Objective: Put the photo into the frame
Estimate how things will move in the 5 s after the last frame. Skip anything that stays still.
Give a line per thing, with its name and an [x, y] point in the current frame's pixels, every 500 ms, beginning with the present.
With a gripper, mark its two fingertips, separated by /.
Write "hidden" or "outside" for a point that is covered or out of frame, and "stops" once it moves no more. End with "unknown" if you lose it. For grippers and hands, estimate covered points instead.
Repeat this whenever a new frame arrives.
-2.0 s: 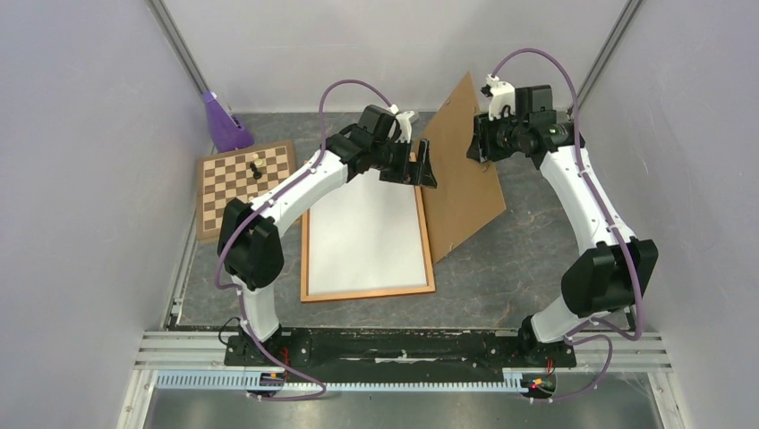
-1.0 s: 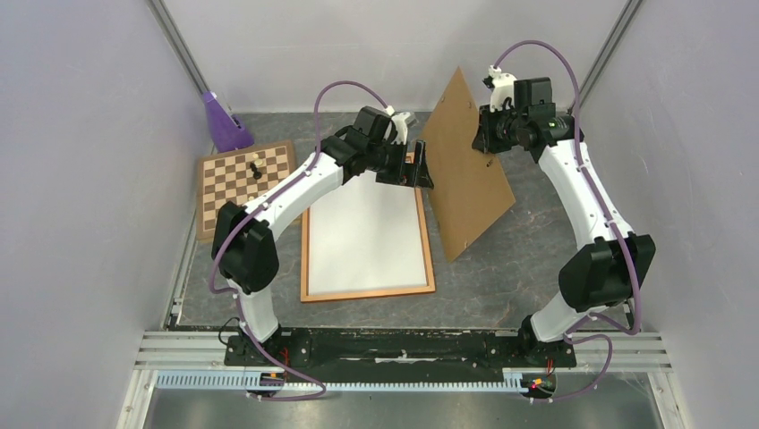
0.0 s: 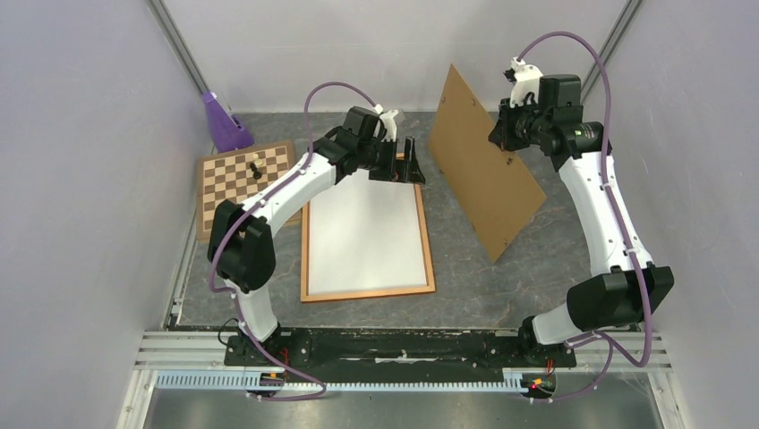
brown backing board: [482, 167] [470, 133] [448, 110] [433, 107] [431, 111] [433, 116] [435, 125] [424, 149] [404, 175] [384, 195] [364, 214]
robot's left gripper: [400, 179]/[423, 181] [399, 175]/[415, 175] [397, 160]/[404, 164] [393, 148]/[394, 156] [399, 154]/[399, 160] [397, 160]/[396, 161] [395, 165]/[395, 165] [380, 171]/[380, 171] [363, 193]/[363, 193] [342, 209]/[342, 209] [327, 215]/[327, 215]
robot's right gripper: [491, 136]/[491, 136] [489, 104]/[489, 104] [478, 80]/[479, 80] [475, 85]/[476, 85] [475, 93]/[475, 93] [491, 94]/[491, 94] [488, 105]/[504, 97] [498, 108]/[523, 96] [500, 113]/[526, 102] [495, 123]/[521, 114] [494, 127]/[519, 119]

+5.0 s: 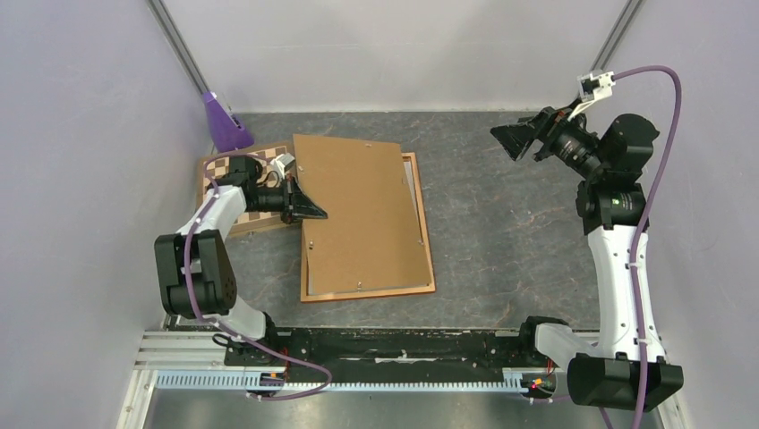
robot's right gripper: [494, 127]/[519, 119] [495, 129]/[520, 121] [497, 128]/[523, 121] [498, 127]/[524, 120] [499, 128]/[524, 122] [499, 129]/[524, 123] [500, 129]/[525, 123] [500, 137]/[527, 131] [487, 148]/[515, 140] [482, 153]/[511, 145] [482, 156]/[510, 148]

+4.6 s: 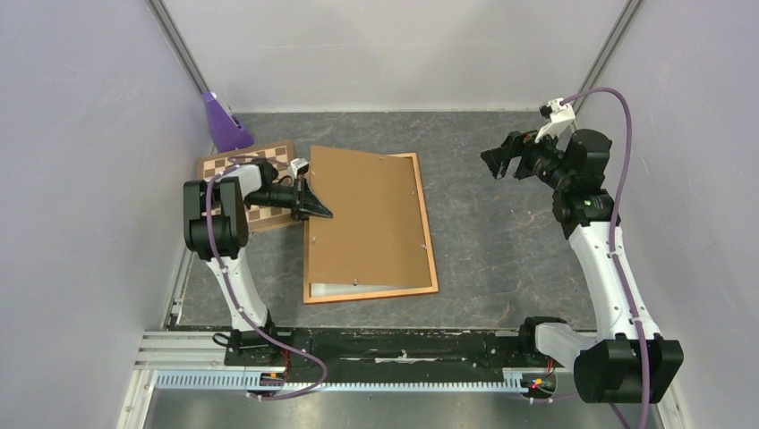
robot's right gripper: [482, 153]/[511, 145] [481, 157]/[510, 150] [479, 164]/[507, 158] [474, 169]/[502, 162] stops

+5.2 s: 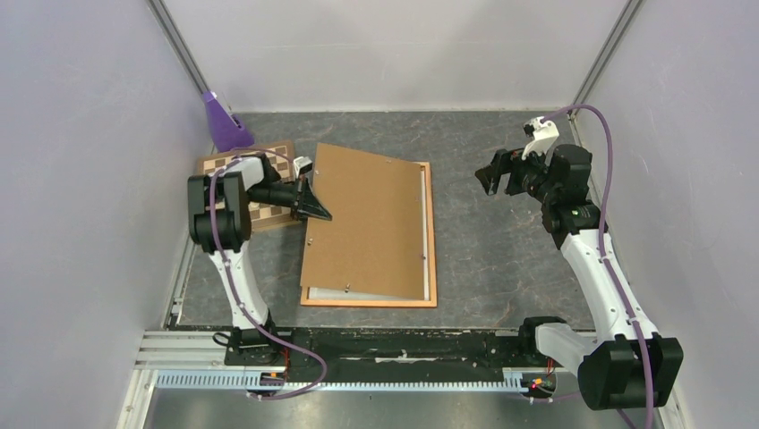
brown backing board: [365, 222] [366, 213] [370, 213] [369, 212] [367, 212] [364, 213] [363, 211] [362, 207] [362, 204] [363, 199] [338, 181]
wooden frame with white photo: [370, 232] [370, 232] [371, 232] [372, 232] [372, 232] [372, 232] [372, 232] [377, 231] [394, 227] [400, 225] [401, 225]
robot's left gripper: [331, 218]/[331, 218] [334, 208]/[334, 208] [337, 210]/[337, 210] [336, 209]/[336, 209] [331, 206]/[331, 206] [329, 208]/[329, 208] [329, 207]/[329, 207] [325, 202]/[325, 202] [325, 201]/[325, 201] [324, 198]/[324, 198] [299, 184]/[299, 184]
robot's right gripper: [476, 172]/[505, 165] [477, 173]/[506, 165] [478, 172]/[507, 165] [479, 172]/[509, 164] [449, 192]/[475, 182] [426, 205]/[446, 196] [424, 208]/[440, 201] [427, 208]/[437, 204] [448, 199]/[454, 197] [447, 191]/[469, 181] [451, 232]/[468, 214]

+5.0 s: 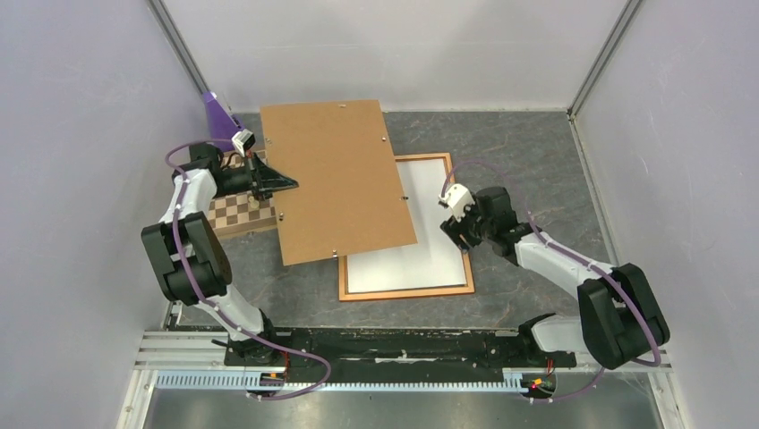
brown backing board: [336, 179] [321, 173] [321, 173] [321, 173] [321, 173] [321, 173] [321, 173] [329, 176] [360, 198] [373, 202] [377, 196]
robot's left gripper: [297, 184]/[297, 184] [284, 180]/[284, 180] [284, 180]/[284, 180] [284, 180]/[284, 180] [284, 180]/[284, 180] [284, 180]/[284, 180] [284, 180]/[284, 180] [287, 181]/[287, 181] [326, 198]/[326, 198] [338, 210]/[338, 210] [338, 195]/[338, 195]
robot's right gripper: [451, 237]/[467, 219] [445, 252]/[457, 232] [442, 258]/[453, 239] [443, 257]/[453, 238] [444, 256]/[454, 238] [444, 257]/[454, 239] [443, 259]/[455, 238] [445, 225]/[464, 202] [483, 197]/[511, 181] [490, 202]/[518, 188] [483, 205]/[510, 192]

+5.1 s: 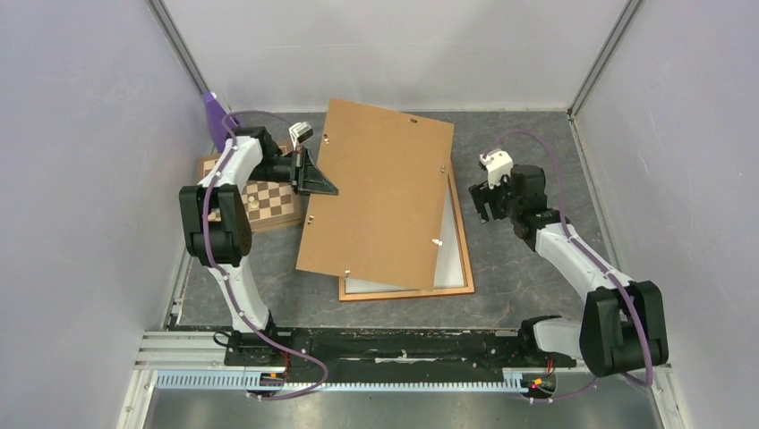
brown backing board: [378, 194] [385, 162] [387, 137] [389, 145] [387, 184] [386, 195] [382, 199] [379, 199] [379, 199] [383, 201] [389, 206]
robot's left gripper: [338, 191]/[338, 191] [342, 152]/[342, 152] [345, 133]/[345, 133] [349, 146]/[349, 146] [349, 181]/[349, 181] [353, 195]/[353, 195] [347, 197]/[347, 197] [346, 196]/[346, 196] [346, 196]/[346, 196] [347, 198]/[347, 198] [363, 201]/[363, 201]
robot's right gripper: [477, 205]/[503, 192] [468, 197]/[493, 184] [473, 194]/[498, 181] [478, 197]/[504, 185] [491, 193]/[520, 184] [480, 200]/[507, 192] [453, 192]/[472, 185] [449, 186]/[464, 182] [450, 186]/[461, 183] [455, 183]/[462, 182] [457, 175]/[471, 174]

